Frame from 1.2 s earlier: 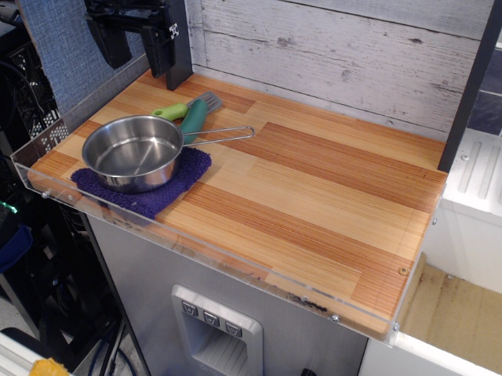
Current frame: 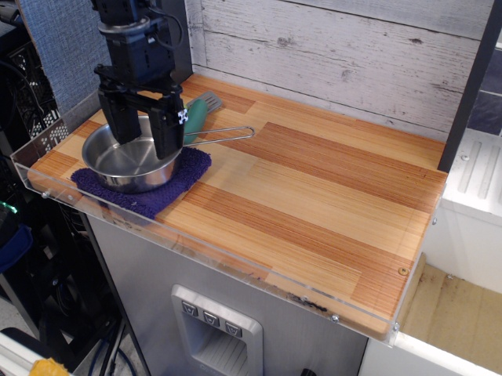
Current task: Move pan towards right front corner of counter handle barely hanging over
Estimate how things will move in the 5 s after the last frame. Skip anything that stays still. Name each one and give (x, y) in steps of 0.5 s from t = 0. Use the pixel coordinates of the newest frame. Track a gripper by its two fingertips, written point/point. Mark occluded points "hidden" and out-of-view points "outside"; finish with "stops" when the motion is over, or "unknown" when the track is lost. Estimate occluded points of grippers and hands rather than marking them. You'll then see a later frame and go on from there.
small steel pan with wire handle: (136, 154) (136, 154) (132, 155) (122, 158) (125, 141) (163, 126) (231, 166) (280, 211) (311, 226) (313, 208) (308, 231)
black robot gripper: (128, 142)/(167, 157) (130, 156)/(171, 174) (135, 166)/(168, 183) (142, 167)/(157, 177) (143, 133)/(152, 141) (179, 116)/(189, 123) (251, 168)/(264, 176) (310, 231)/(323, 241) (343, 250)/(357, 260) (340, 219)/(353, 228) (336, 257)/(354, 269)

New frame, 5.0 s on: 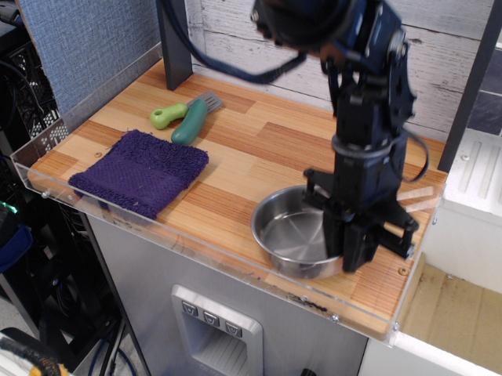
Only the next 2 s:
black robot gripper: (336, 257)/(354, 269) (311, 215)/(356, 235) (268, 86)/(328, 112) (250, 80)/(310, 104) (231, 74)/(292, 96)

